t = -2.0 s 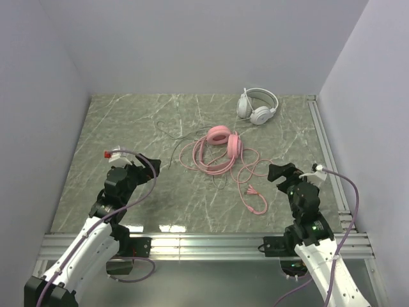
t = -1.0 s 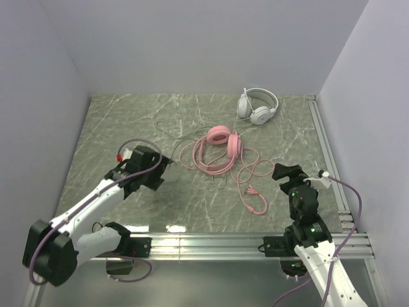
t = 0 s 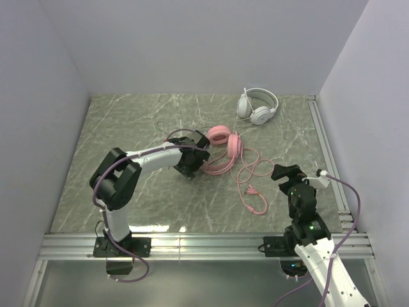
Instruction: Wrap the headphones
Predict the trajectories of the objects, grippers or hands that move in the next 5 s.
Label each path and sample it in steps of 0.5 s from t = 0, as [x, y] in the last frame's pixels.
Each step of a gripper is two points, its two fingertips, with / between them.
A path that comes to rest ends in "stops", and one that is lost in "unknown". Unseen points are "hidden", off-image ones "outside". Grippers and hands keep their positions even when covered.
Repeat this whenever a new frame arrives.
pink wired headphones: [218, 150] [218, 150] [219, 151] [211, 138] [206, 139] [208, 142] [211, 143] [214, 133] [204, 116] [191, 108] [188, 118]
left gripper: [193, 177]/[206, 157] [199, 170]/[205, 159] [197, 171]/[203, 160] [185, 156]/[188, 150] [174, 153]/[175, 148] [174, 155]/[176, 151] [177, 156]/[179, 152] [183, 153]/[185, 148] [179, 143]/[180, 139] [170, 137]/[171, 132] [166, 138]/[167, 132]
right gripper: [272, 174]/[280, 187] [272, 174]/[279, 187] [271, 174]/[279, 187] [264, 172]/[274, 189] [248, 170]/[260, 168] [220, 173]/[232, 160] [208, 158]/[218, 150] [201, 160]/[208, 154] [197, 178]/[199, 174] [189, 194]/[191, 191] [190, 192]/[192, 189]

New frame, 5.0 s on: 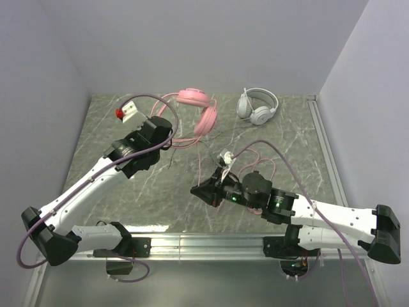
pink wired headphones: [188, 118] [192, 144] [198, 148] [206, 154] [210, 158] [218, 172] [230, 189] [224, 190] [218, 185] [218, 180] [222, 180]
left gripper: [166, 138]/[167, 132] [174, 159]/[175, 153] [173, 166]/[175, 160] [181, 171]/[182, 165] [186, 174]/[187, 168] [188, 181]/[190, 176] [195, 185]/[198, 180] [189, 187]/[192, 183] [184, 181]/[187, 176] [185, 172]/[187, 167] [190, 171]/[192, 167]
right gripper: [190, 192]/[192, 189] [188, 186]/[190, 182] [197, 158]/[199, 154] [201, 148]/[203, 145] [209, 133]/[210, 131] [216, 124]/[217, 121] [219, 128]/[220, 125] [223, 135]/[225, 133] [227, 145]/[228, 142] [229, 154]/[231, 152] [236, 154]/[237, 152]

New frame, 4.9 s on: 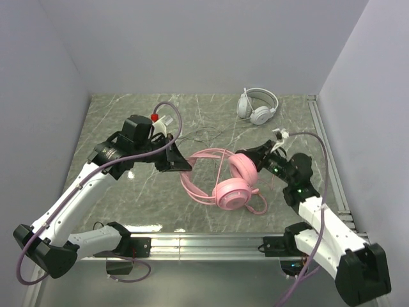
pink wired headphones: [222, 180] [220, 181] [219, 164] [217, 151] [214, 137] [215, 130] [213, 127] [210, 129] [204, 135] [197, 136] [198, 146]
left gripper: [190, 171]/[192, 166] [191, 173]/[193, 169] [190, 161]/[192, 157] [187, 152]/[189, 148] [183, 143]/[185, 139] [184, 138]/[186, 134] [182, 136]/[184, 132] [179, 138]/[181, 134] [173, 144]/[175, 140] [167, 148]/[168, 143] [174, 156]/[176, 150]
right gripper: [235, 154]/[236, 152] [242, 156]/[244, 153] [236, 164]/[238, 161] [220, 174]/[222, 171] [202, 182]/[204, 179] [194, 199]/[195, 196] [192, 214]/[193, 210] [201, 214]/[202, 210] [206, 210]/[206, 206] [205, 190]/[207, 187] [217, 170]/[219, 166]

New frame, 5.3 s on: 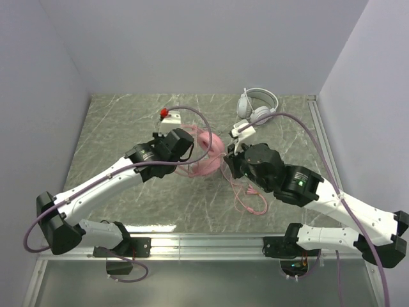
pink wired headphones: [198, 152] [209, 167] [215, 175] [211, 180] [209, 206] [209, 200] [208, 186] [202, 176] [197, 168] [198, 166] [200, 164]
left gripper: [178, 160]/[180, 154] [181, 166]/[183, 160] [181, 169]/[185, 164] [179, 173]/[183, 167] [184, 182]/[189, 177] [183, 179]/[187, 174] [177, 172]/[181, 168] [170, 167]/[174, 163] [165, 162]/[169, 158] [167, 160]/[170, 156] [168, 158]/[172, 154]
right gripper: [224, 159]/[226, 155] [226, 153]/[228, 150] [226, 150]/[228, 147] [224, 151]/[226, 148] [225, 148]/[231, 142] [235, 146]/[245, 139] [246, 146]/[260, 140] [244, 156]/[257, 147] [237, 167]/[249, 154] [231, 166]/[243, 154] [232, 162]/[240, 146]

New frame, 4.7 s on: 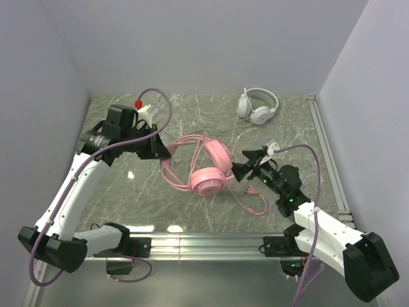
pink wired headphones: [199, 166] [200, 163] [201, 164] [204, 155] [205, 146] [207, 133] [203, 116] [192, 108] [176, 108] [171, 120] [182, 139]
left gripper: [167, 159]/[171, 155] [169, 157]/[172, 153] [170, 157]/[173, 153] [173, 150]/[176, 146] [174, 144]/[177, 140] [174, 135]/[177, 131] [171, 126]/[174, 121] [160, 122]/[163, 118] [146, 125]/[147, 120] [144, 137]/[146, 132] [157, 148]/[159, 143]
right gripper: [231, 164]/[243, 152] [232, 161]/[238, 143] [230, 150]/[231, 138] [231, 151]/[232, 142] [223, 162]/[225, 157] [204, 175]/[206, 172] [198, 190]/[199, 188] [195, 204]/[196, 202] [194, 215]/[196, 213] [195, 214]/[196, 212] [204, 186]/[207, 182]

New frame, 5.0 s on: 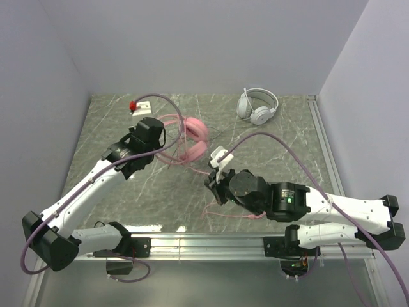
pink wired headphones: [183, 140] [189, 159] [195, 176] [193, 178] [193, 179] [197, 183] [200, 187] [204, 190] [214, 182] [219, 167] [216, 150]
left gripper: [158, 149]/[160, 144] [164, 163]/[166, 158] [164, 175]/[168, 170] [160, 179]/[164, 174] [160, 179]/[164, 174] [163, 178]/[167, 173] [167, 176]/[172, 171] [172, 174]/[178, 168] [181, 168]/[185, 163] [184, 159]/[187, 154] [178, 148]/[180, 143]
right gripper: [205, 184]/[208, 180] [218, 159]/[220, 156] [209, 155]/[211, 152] [208, 152]/[210, 149] [206, 151]/[208, 148] [210, 149]/[212, 146] [215, 149]/[217, 146] [220, 150]/[222, 147] [214, 159]/[216, 156] [210, 167]/[212, 164] [207, 171]/[209, 168]

